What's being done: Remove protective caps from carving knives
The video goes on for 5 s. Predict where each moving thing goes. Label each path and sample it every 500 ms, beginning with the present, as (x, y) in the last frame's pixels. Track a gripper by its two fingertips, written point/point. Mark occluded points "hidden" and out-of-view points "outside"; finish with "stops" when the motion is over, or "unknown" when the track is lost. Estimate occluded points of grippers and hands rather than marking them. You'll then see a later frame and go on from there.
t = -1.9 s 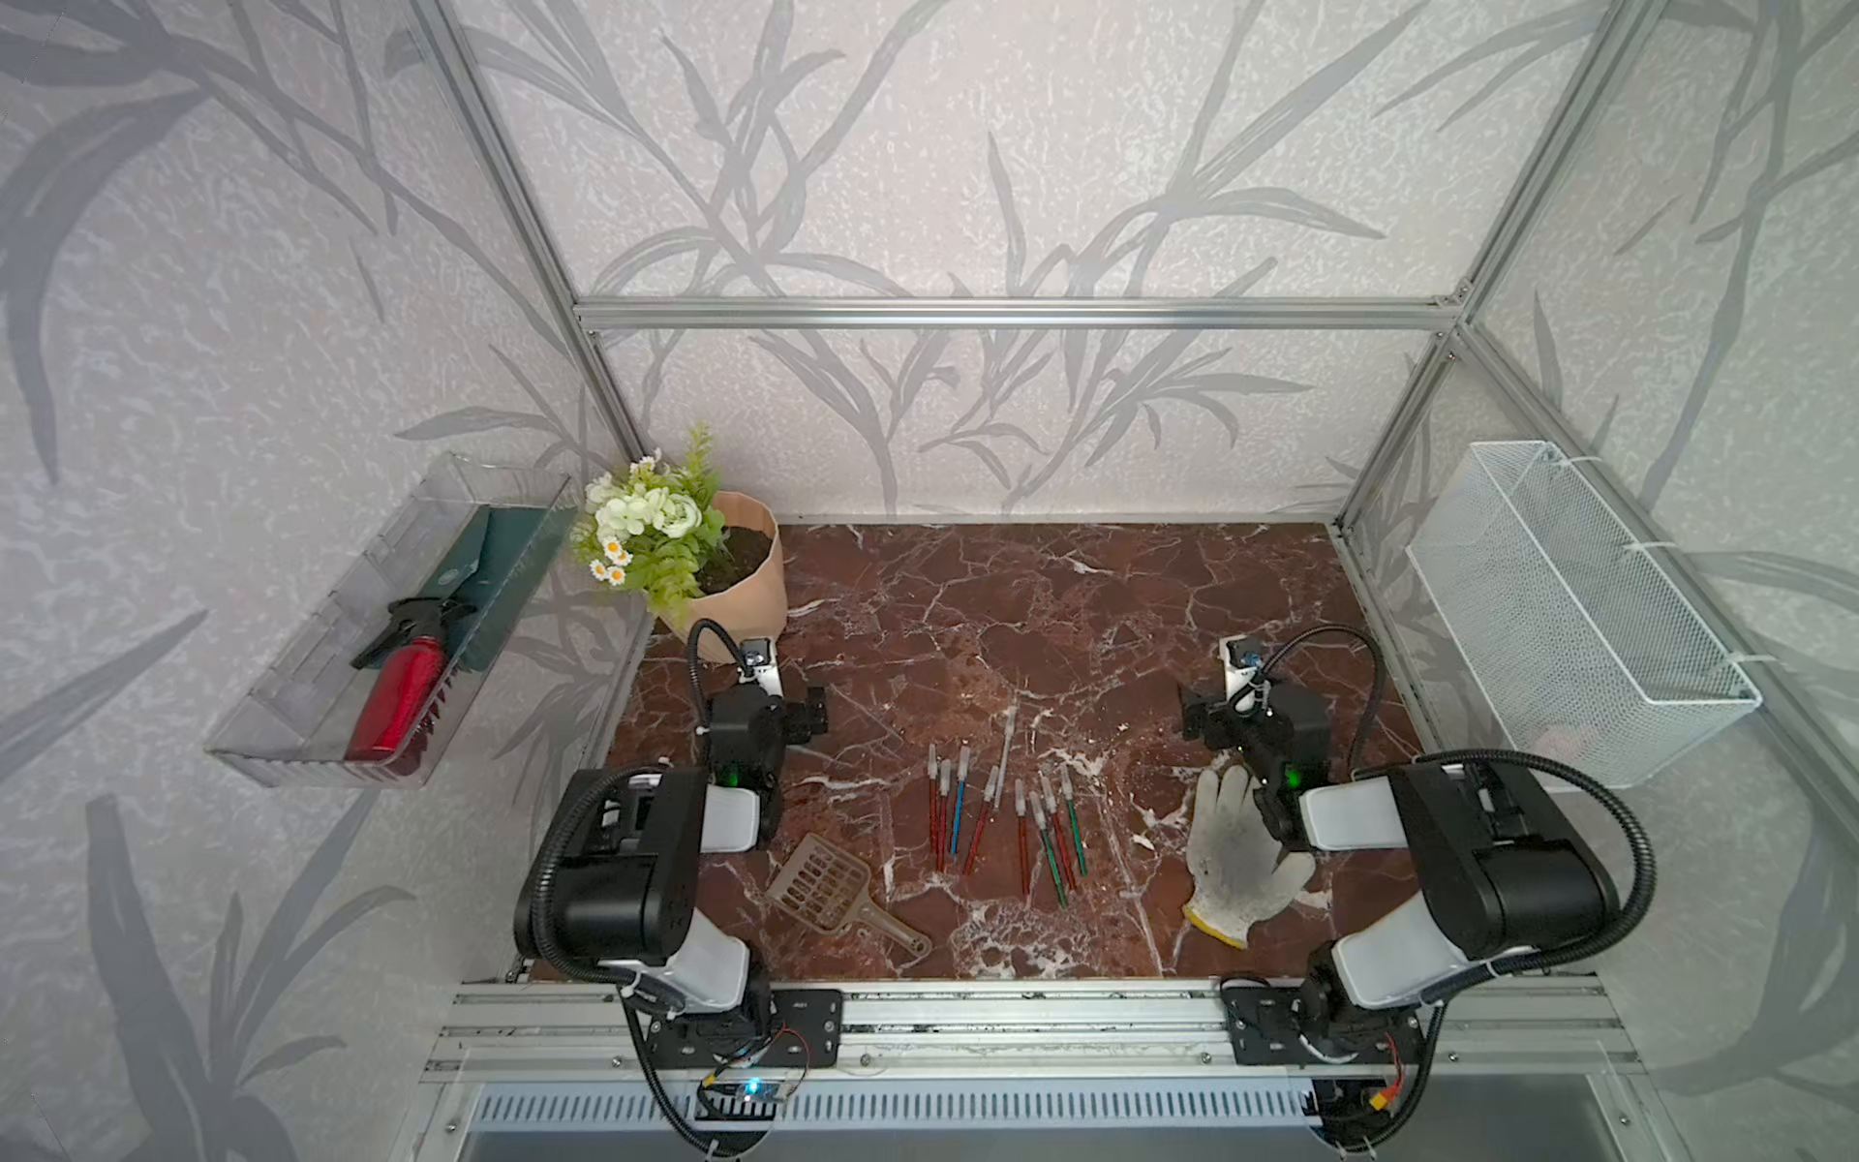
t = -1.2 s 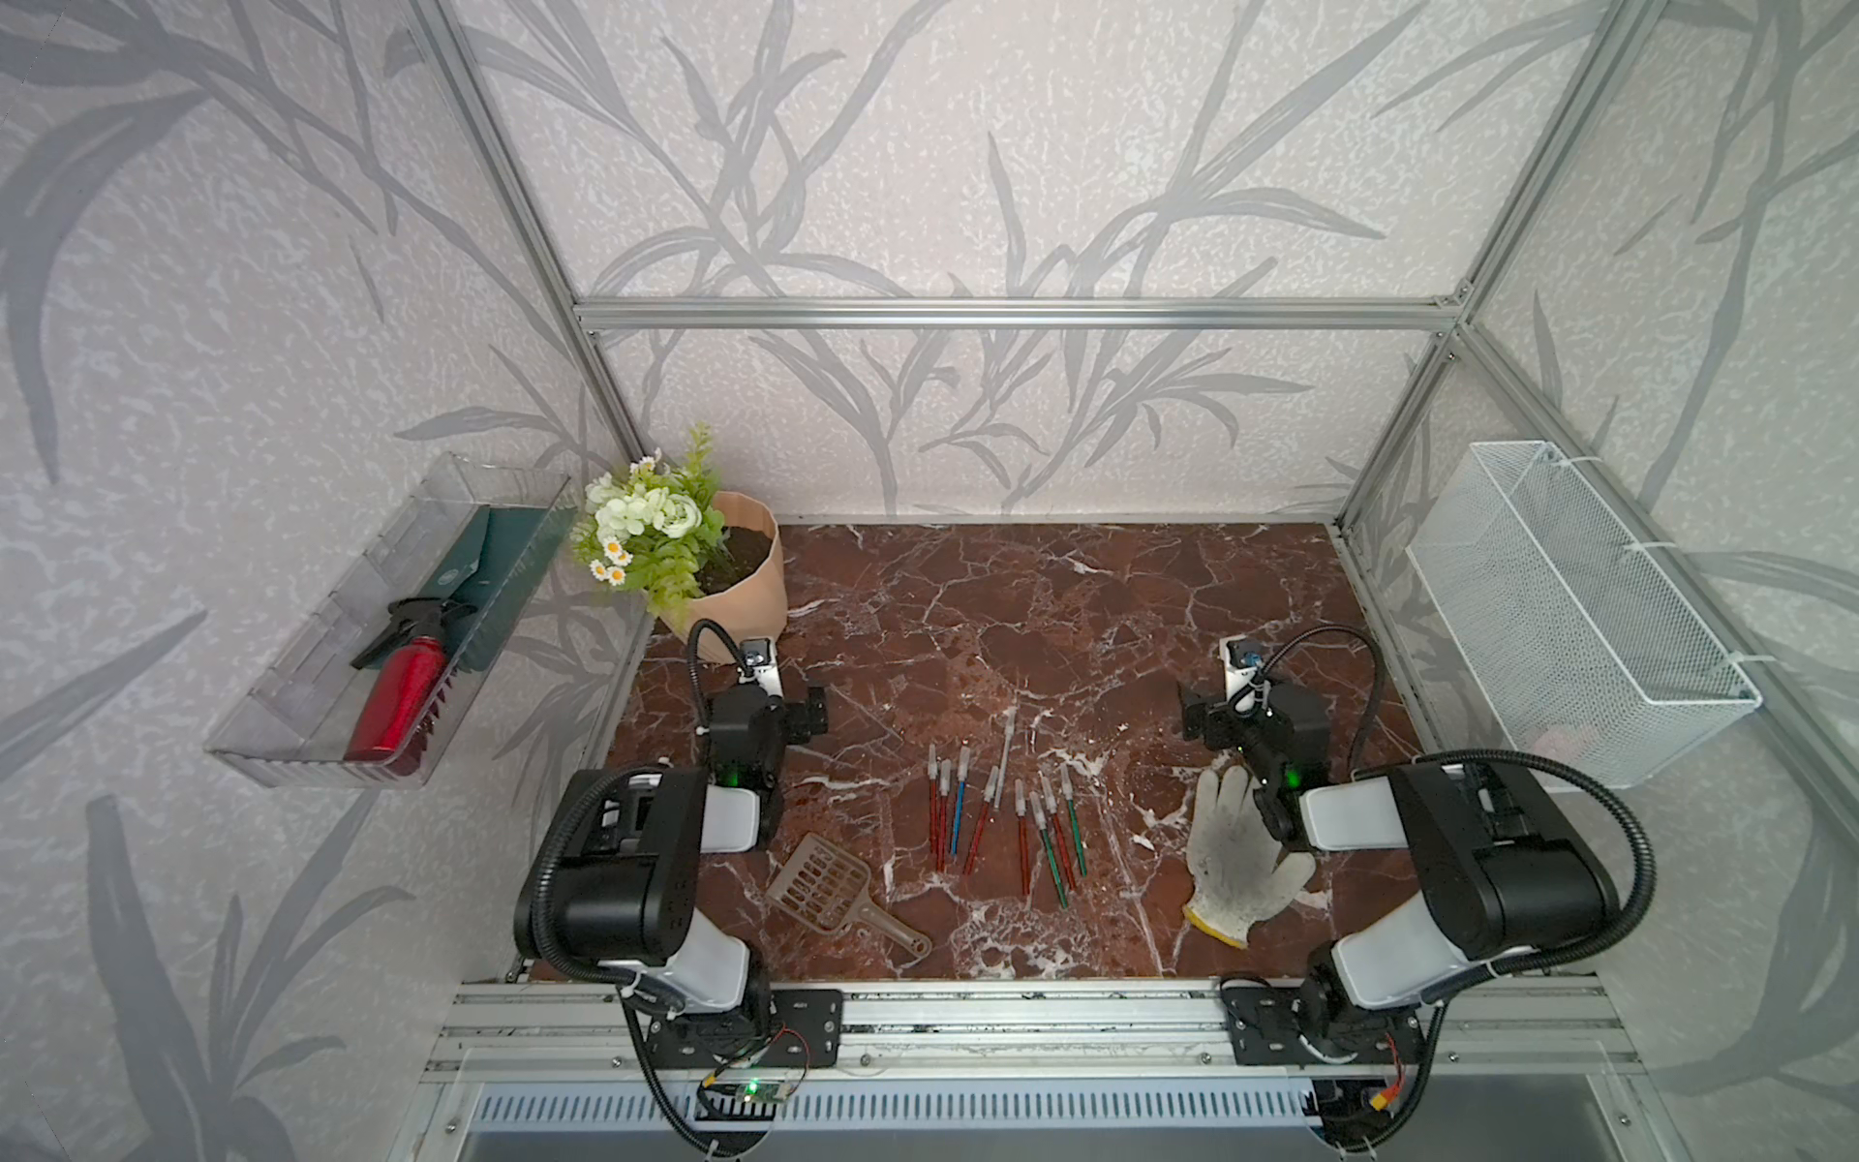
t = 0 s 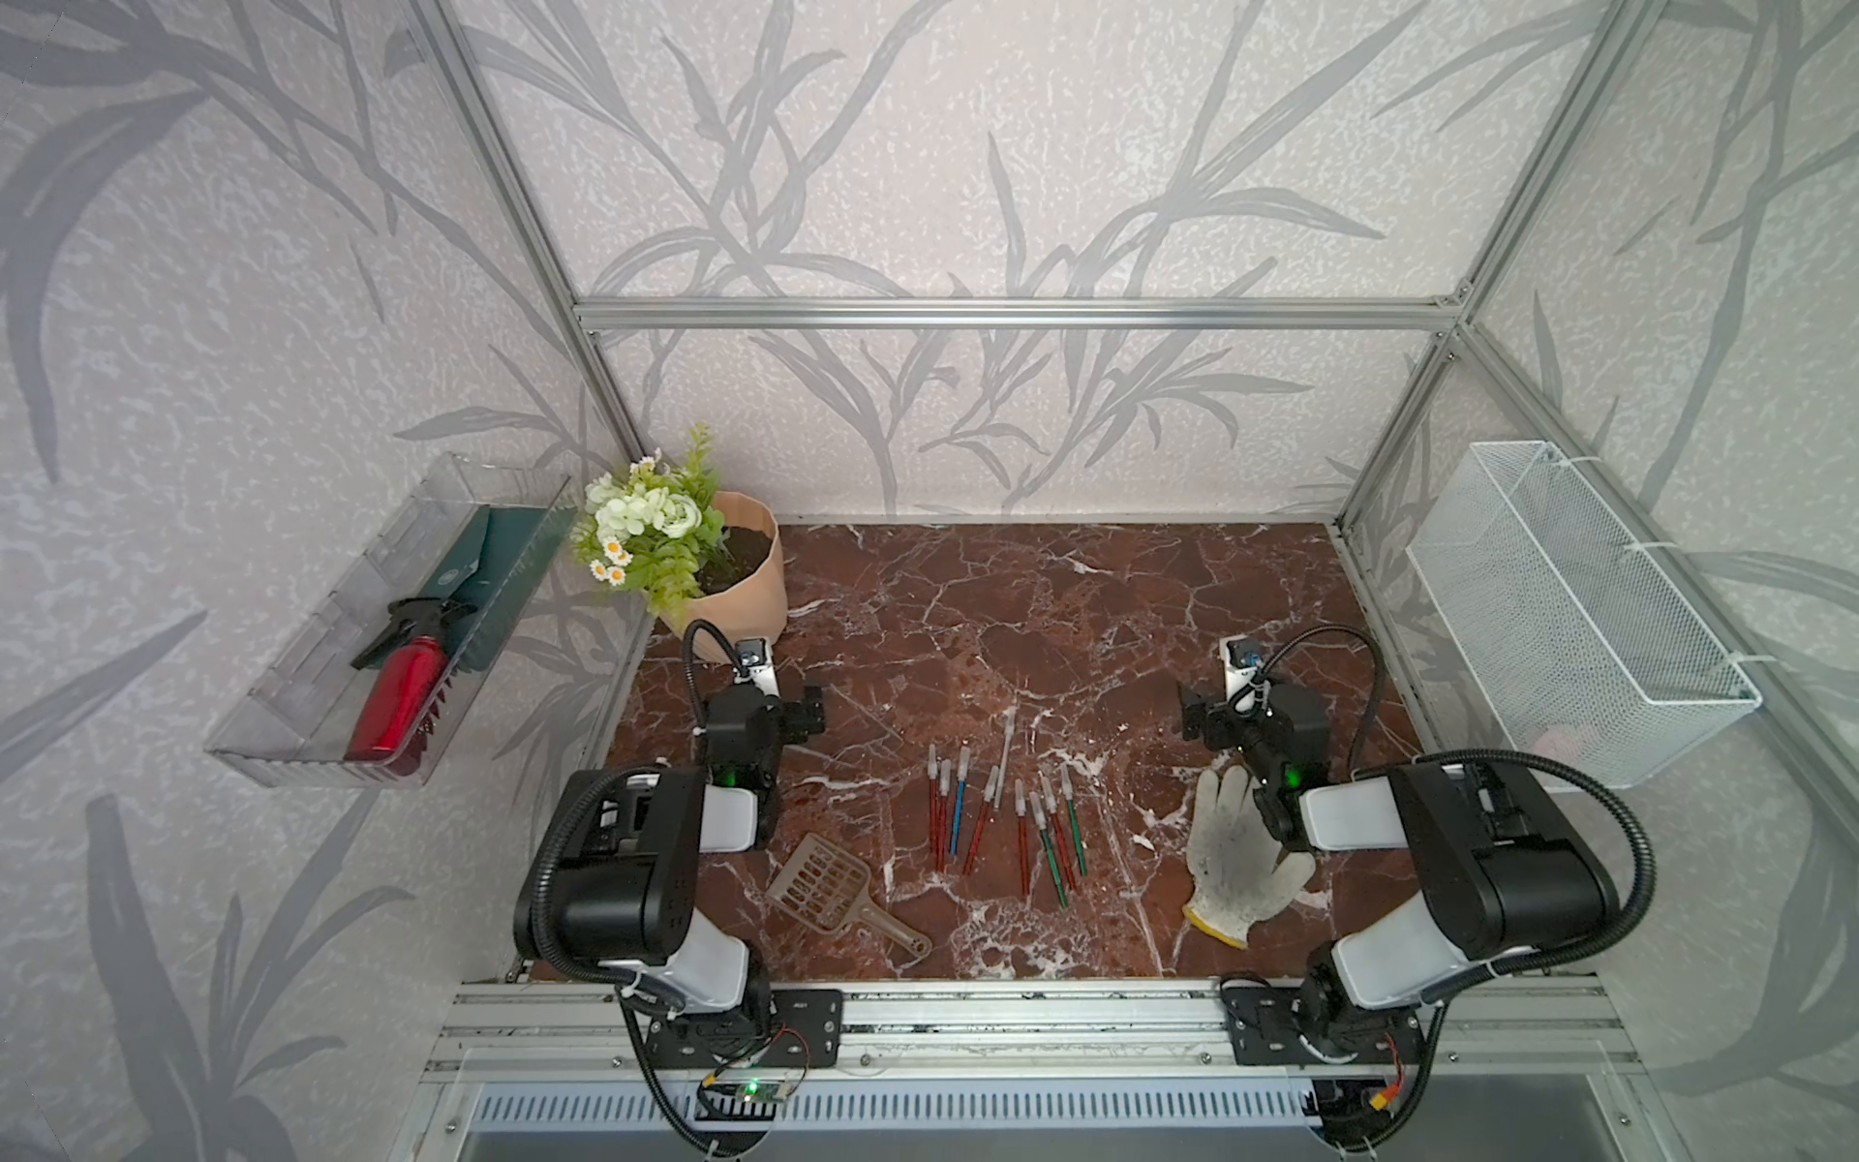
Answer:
left gripper: (816, 688)/(816, 726) (816, 683)/(816, 723) (845, 657)/(845, 700) (884, 707)/(884, 763) (903, 754)/(903, 806) (914, 785)/(917, 826) (919, 795)/(930, 820) (924, 805)/(942, 814) stops
right gripper: (1185, 691)/(1185, 732) (1191, 691)/(1191, 735) (1179, 674)/(1182, 726) (1174, 696)/(1180, 755) (1155, 737)/(1166, 793) (1140, 769)/(1155, 821) (1138, 783)/(1151, 831) (1135, 797)/(1147, 842) stops

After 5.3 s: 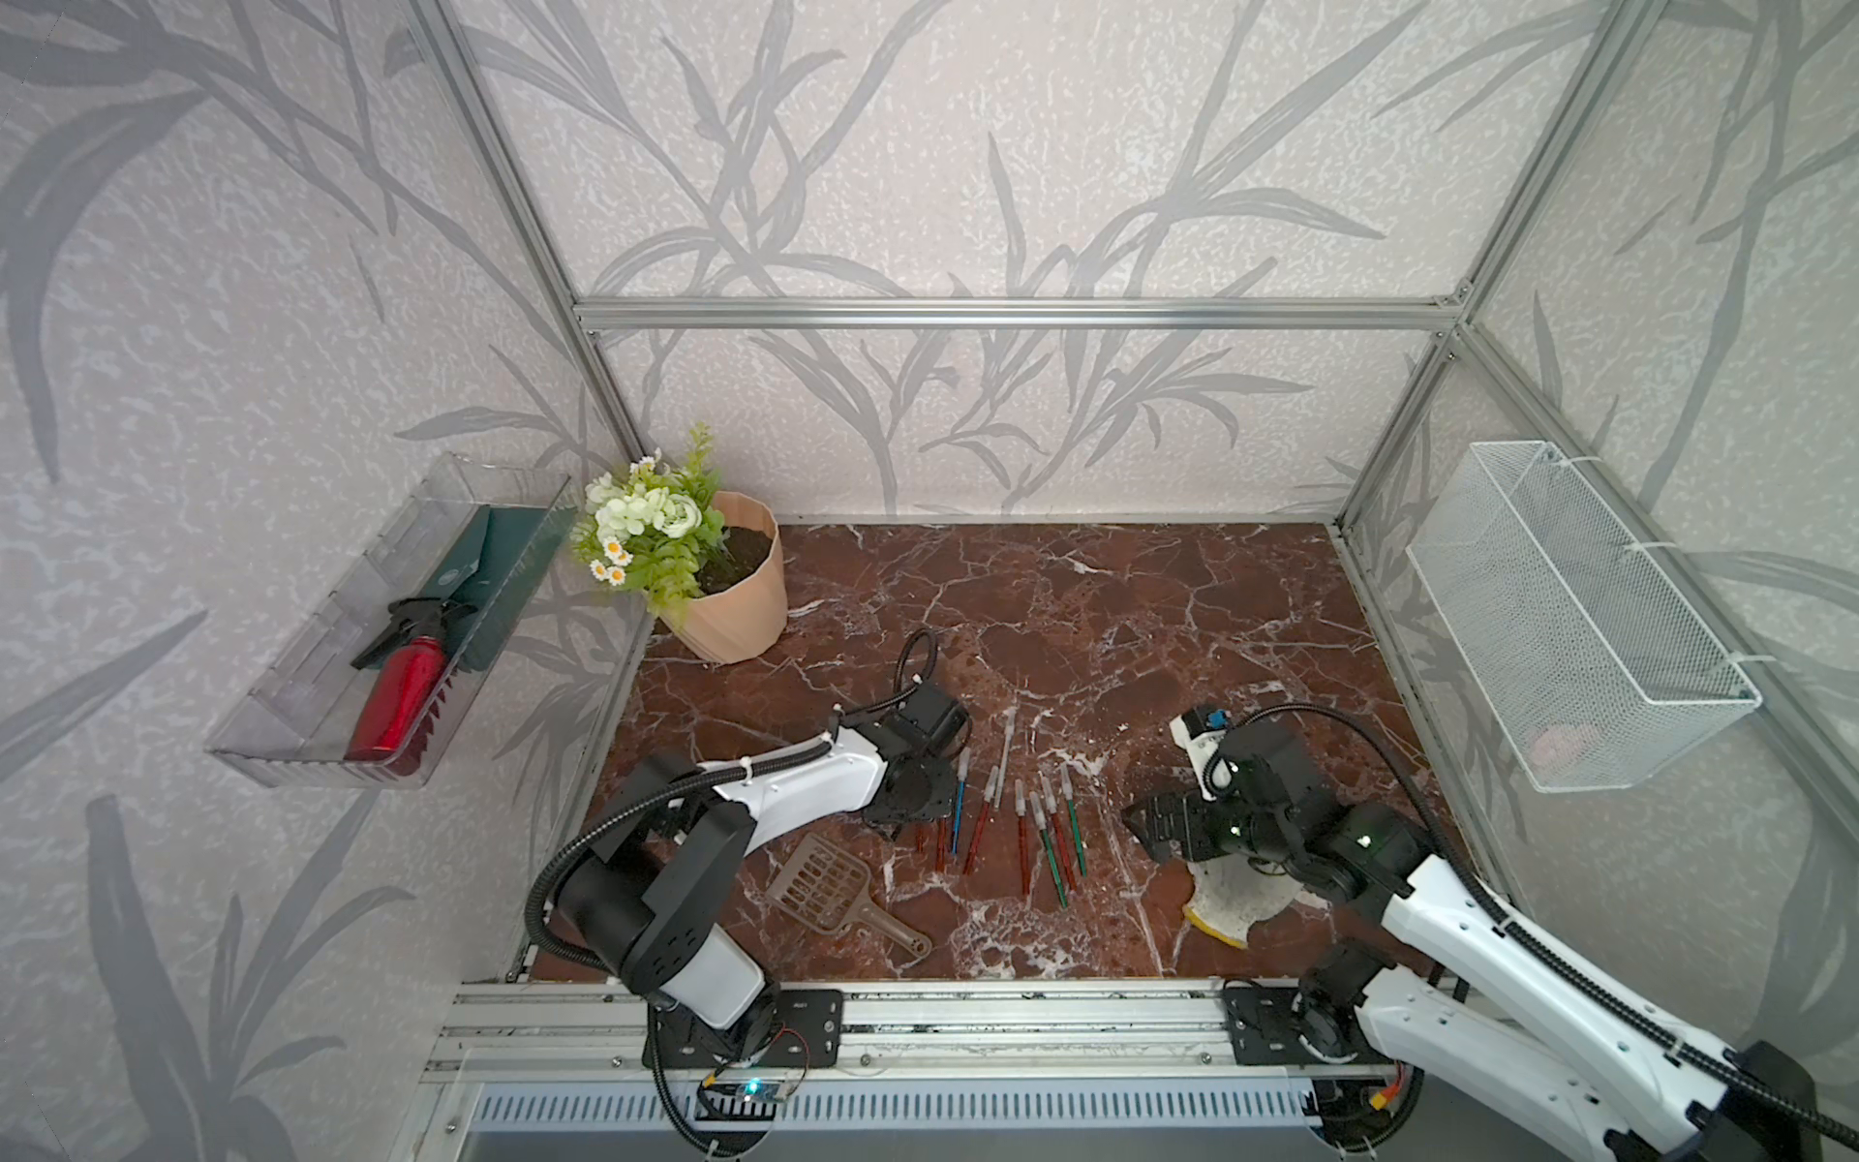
red carving knife: (935, 813) (964, 786) (993, 767) (1021, 781) (1044, 793) stops
translucent protective cap: hidden hidden (1000, 717) (1030, 729) (1055, 738) stops
left gripper: (932, 810)/(944, 810) (961, 783)/(968, 790) (991, 763)/(993, 775) (1020, 775)/(1021, 787) (1044, 785)/(1044, 797) stops
right gripper: (1124, 805)/(1139, 848) (1106, 795)/(1123, 834) (1090, 783)/(1108, 817) (1082, 761)/(1101, 791) (1073, 743)/(1093, 769) (1066, 736)/(1084, 761) (1062, 729)/(1076, 751) (1059, 730)/(1068, 744) stops

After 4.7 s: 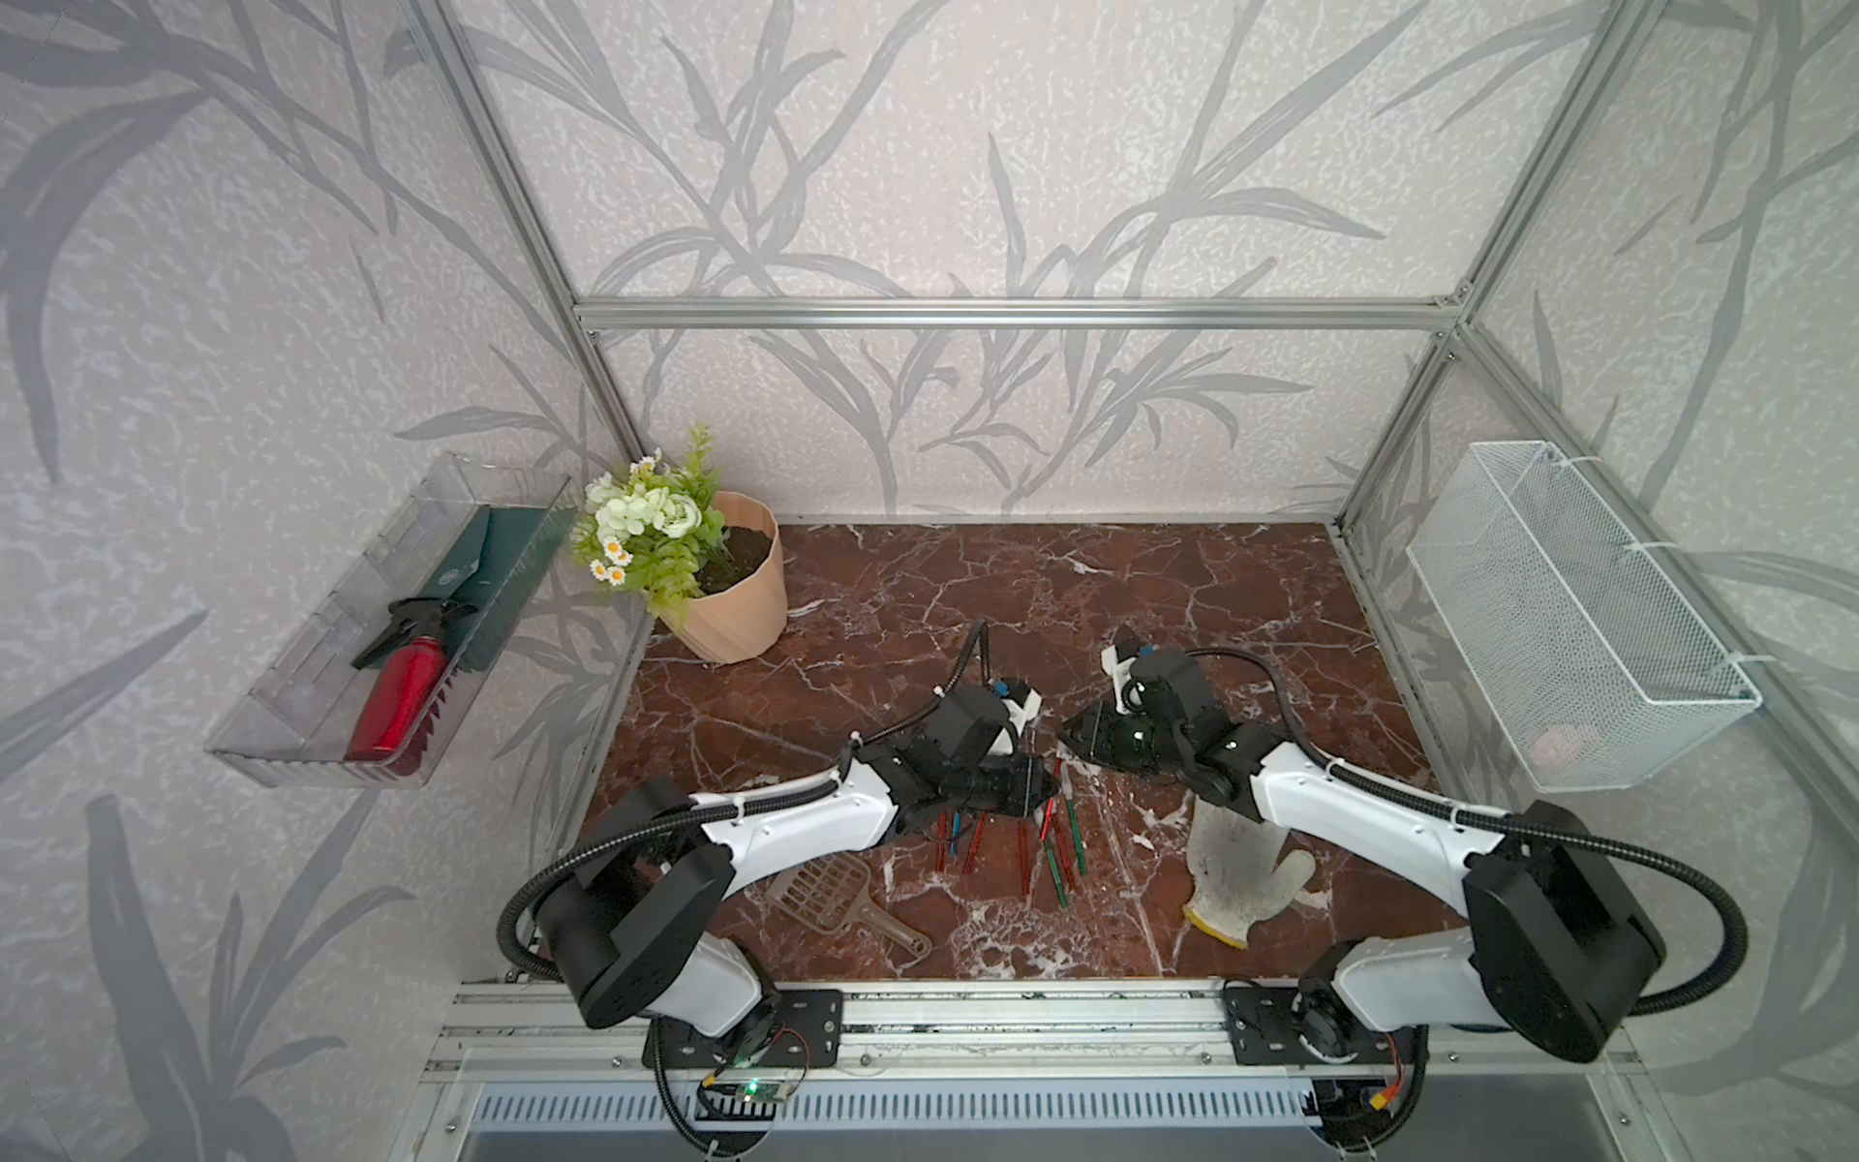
red carving knife: (1049, 790) (1054, 796) (1049, 805) (1034, 799) (999, 773) (990, 781) (988, 781) (988, 781) (985, 781) (961, 784) (925, 753)
translucent protective cap: (1060, 735) (1066, 723) (1092, 703) hidden hidden hidden hidden hidden hidden hidden hidden
left gripper: (1051, 781)/(1051, 793) (1057, 787)/(1057, 799) (1049, 799)/(1049, 810) (1037, 790)/(1037, 802) (999, 767)/(999, 779) (990, 773)/(990, 784) (990, 773)/(990, 784) (990, 773)/(990, 784) (988, 773)/(988, 784) (961, 776)/(961, 787) (923, 747)/(928, 758)
right gripper: (1057, 732)/(1063, 741) (1063, 720)/(1069, 729) (1089, 700)/(1095, 709) (1142, 703)/(1147, 712) (1144, 715)/(1150, 723) (1136, 718)/(1142, 726) (1131, 720)/(1139, 729) (1130, 718)/(1142, 732) (1130, 718)/(1142, 732) (1139, 718)/(1150, 735) (1124, 727)/(1138, 757)

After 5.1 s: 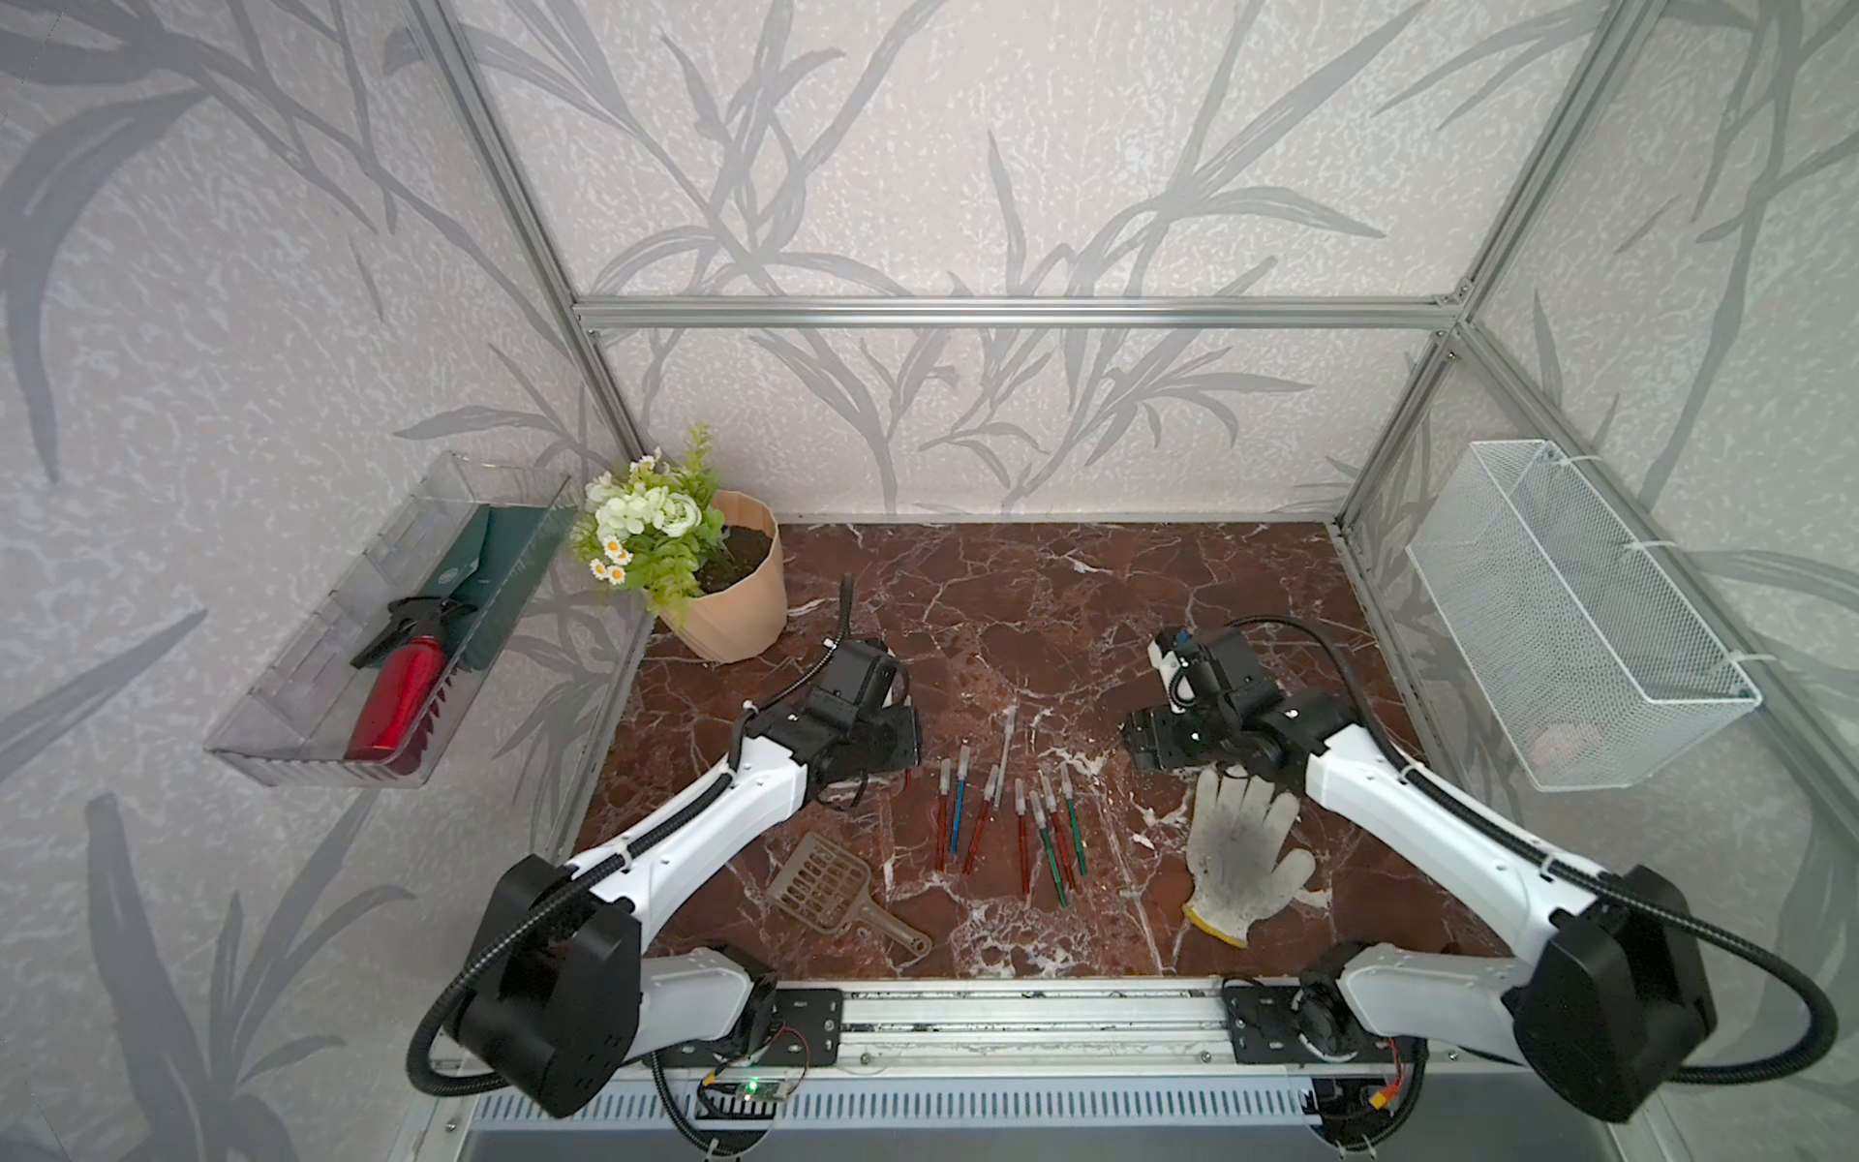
red carving knife: (918, 747) (924, 715) stops
left gripper: (915, 741)/(921, 752) (921, 715)/(932, 718) stops
right gripper: (1121, 729)/(1136, 761) (1115, 732)/(1139, 773) (1110, 741)/(1136, 784) (1106, 741)/(1134, 784) (1104, 741)/(1133, 784) (1104, 741)/(1133, 785) stops

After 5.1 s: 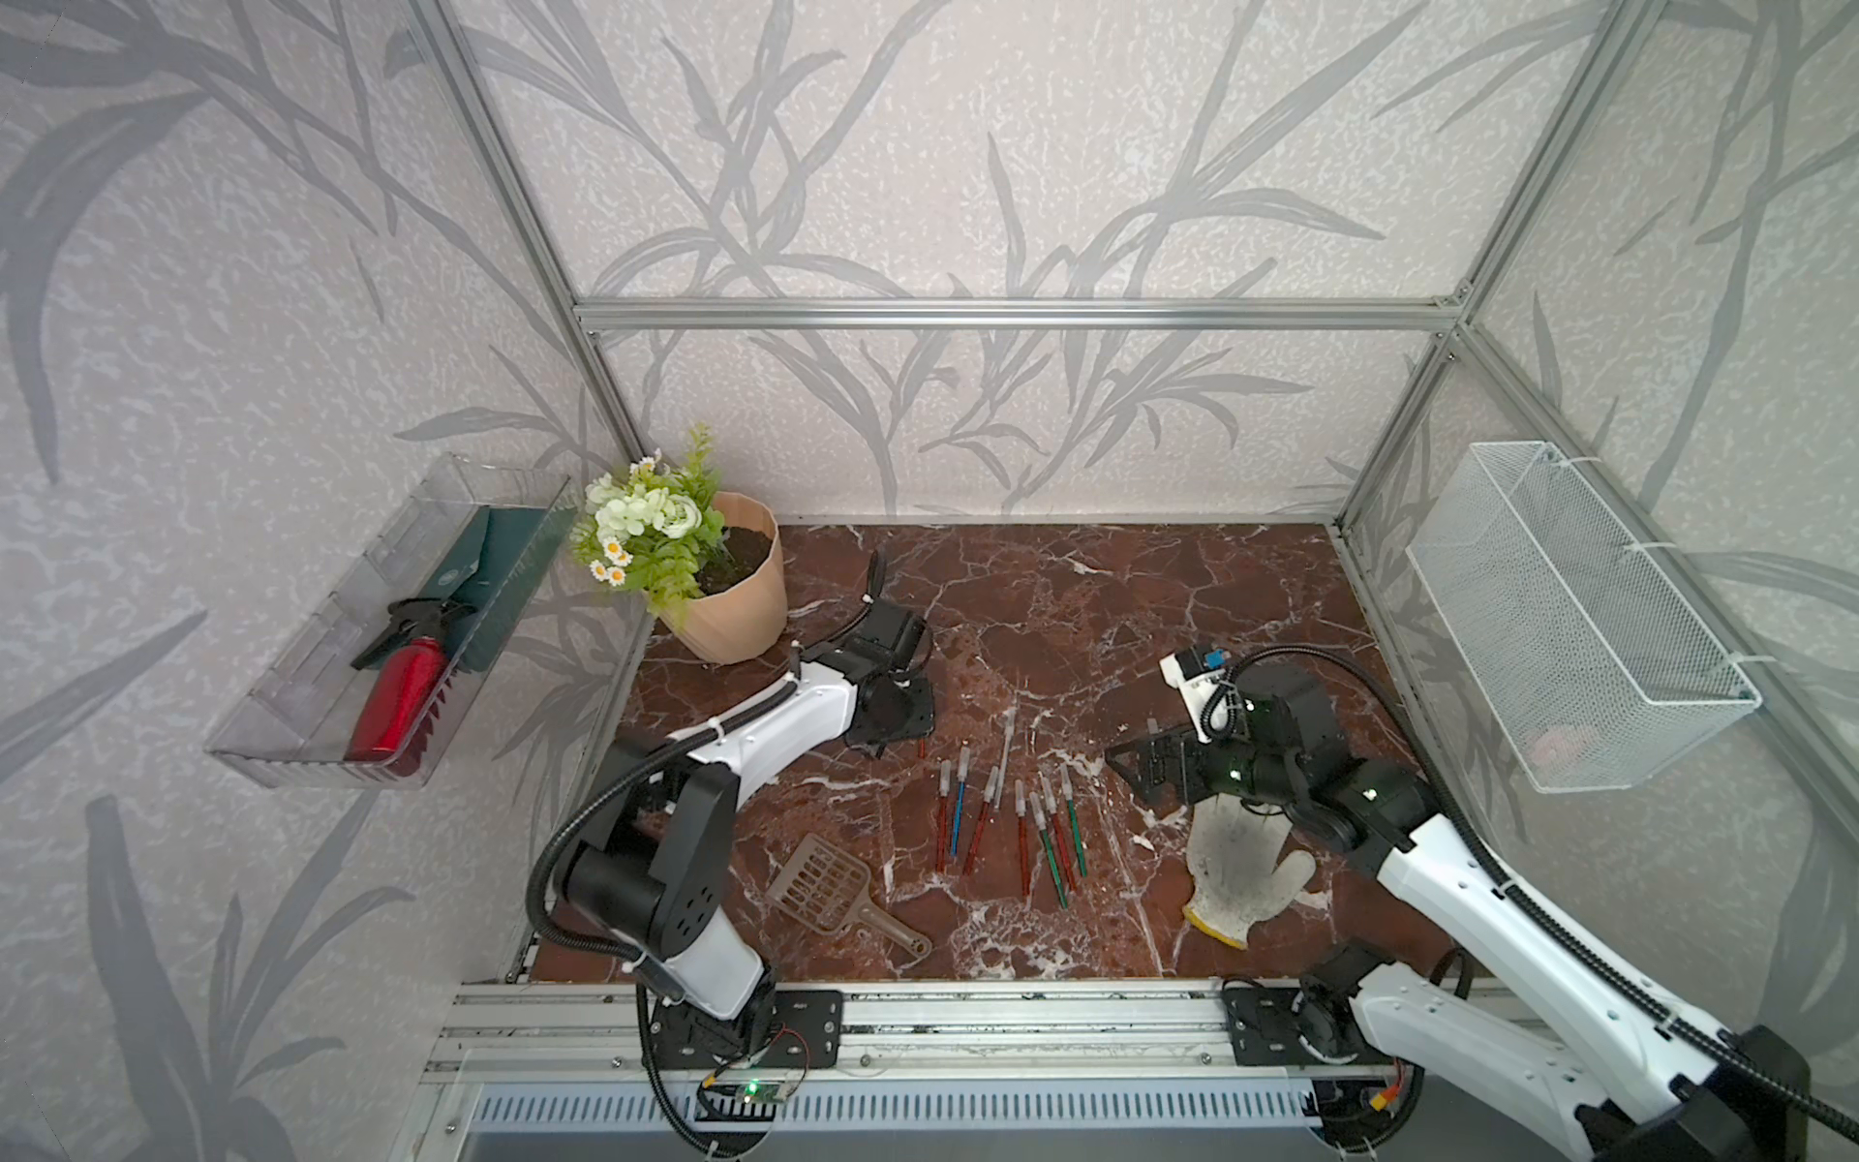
red carving knife: (944, 816) (944, 816) (944, 816) (944, 816) (944, 816) (944, 816) (944, 816) (944, 816) (960, 805) (977, 796) (1000, 798)
left gripper: (912, 718)/(929, 723) (924, 790)/(939, 798) (929, 816)/(946, 823) (932, 822)/(951, 826) (932, 826)/(953, 829) (933, 828)/(952, 831) (935, 828)/(950, 831) (938, 825)/(950, 828) (954, 809)/(964, 813) (972, 795)/(980, 802) (998, 793)/(1001, 802)
right gripper: (1104, 752)/(1136, 799) (1101, 779)/(1136, 823) (1099, 794)/(1133, 837) (1097, 803)/(1130, 844) (1094, 805)/(1126, 847) (1092, 806)/(1123, 848) (1092, 808)/(1121, 848) (1089, 808)/(1121, 851) (1080, 796)/(1110, 833) (1069, 783)/(1098, 814) (1055, 764)/(1081, 791)

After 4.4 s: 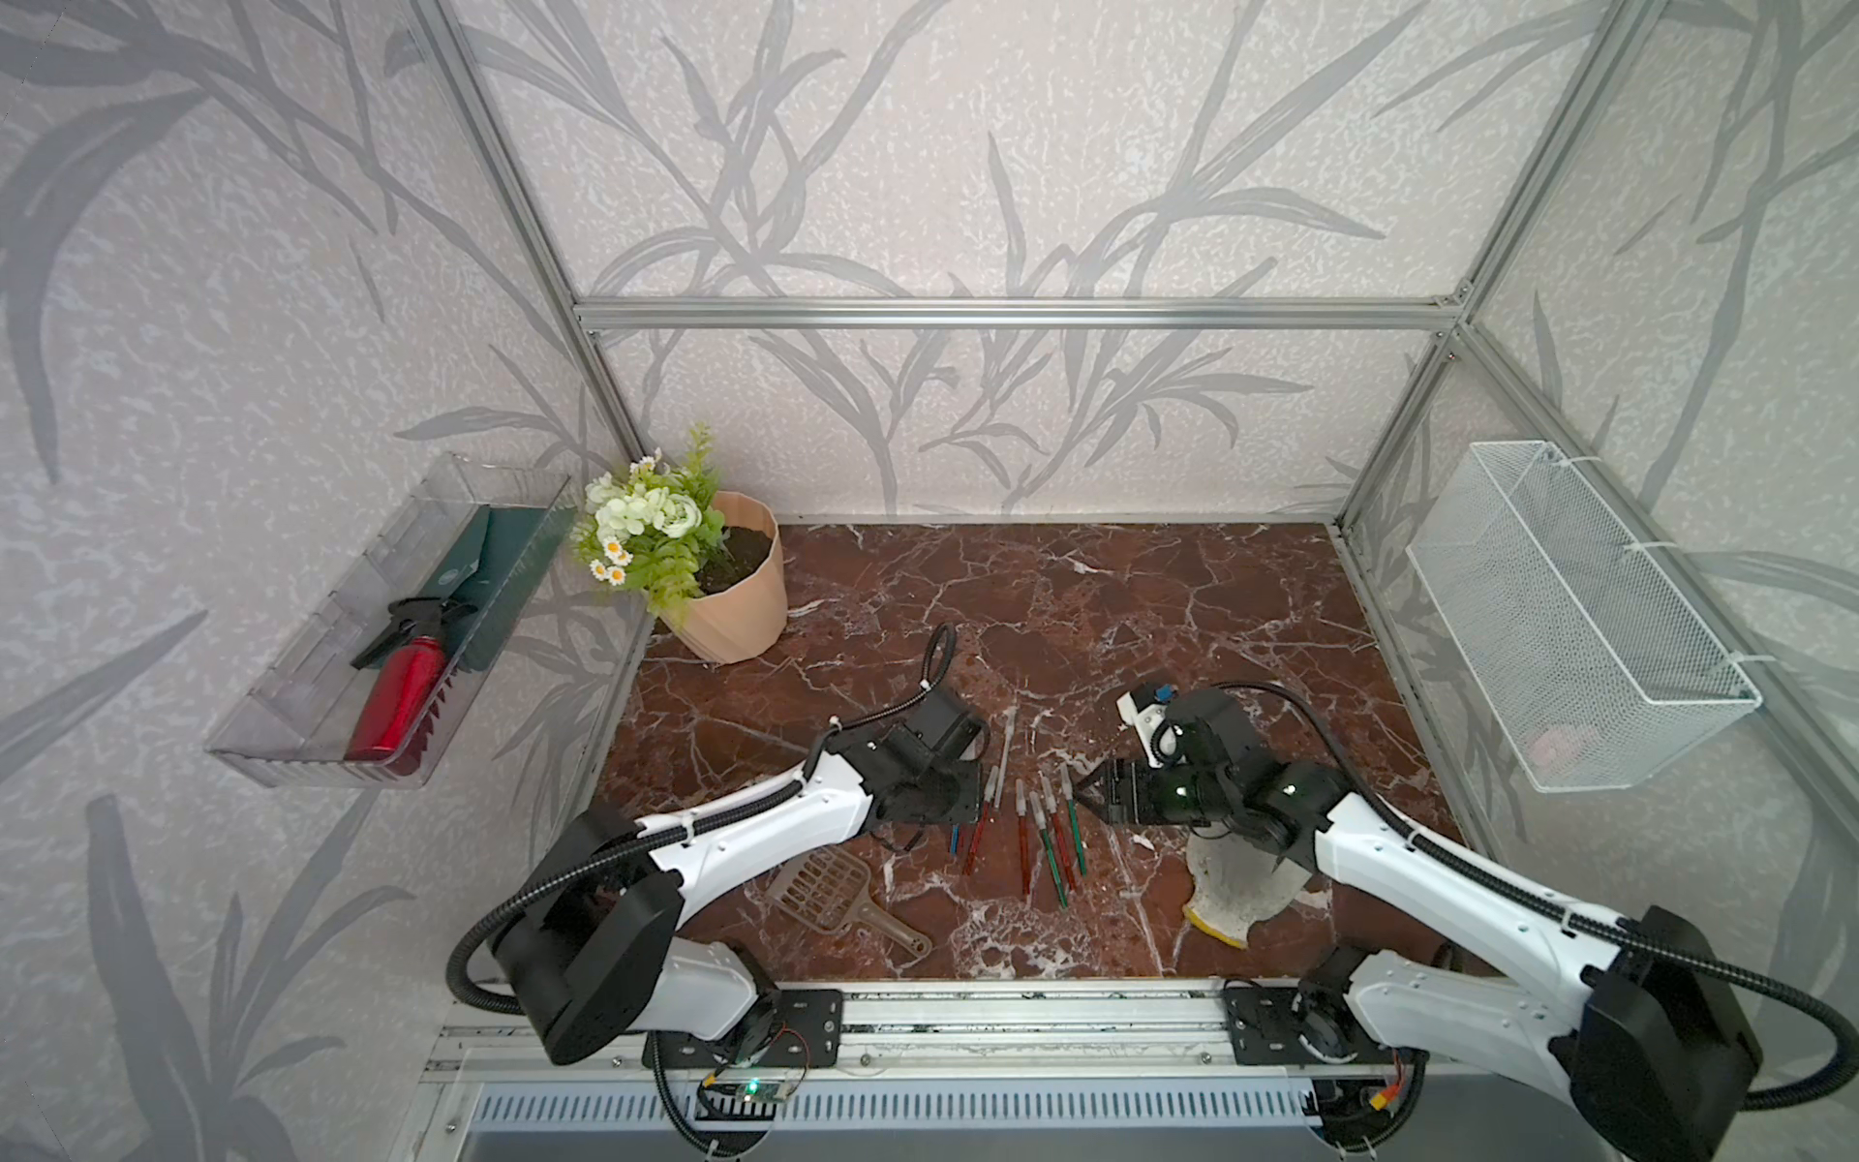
red carving knife: (973, 796) (995, 797) (1018, 799) stops
translucent protective cap: hidden hidden (1028, 747) (1028, 744) (1028, 744) (1028, 743) (1028, 741) (1028, 741) (1028, 741) (1028, 741) (1043, 709)
left gripper: (967, 796)/(976, 802) (993, 793)/(997, 802) (1018, 790)/(1018, 802) (1022, 790)/(1022, 802) stops
right gripper: (1072, 787)/(1101, 819) (1058, 768)/(1084, 795) (1044, 748)/(1067, 771) (1030, 740)/(1049, 760) (1025, 738)/(1040, 753) (1025, 737)/(1035, 748) (1025, 735)/(1031, 744) (1025, 735)/(1031, 744) (1025, 735)/(1031, 744) (1025, 735)/(1031, 744) (1040, 703)/(1046, 712)

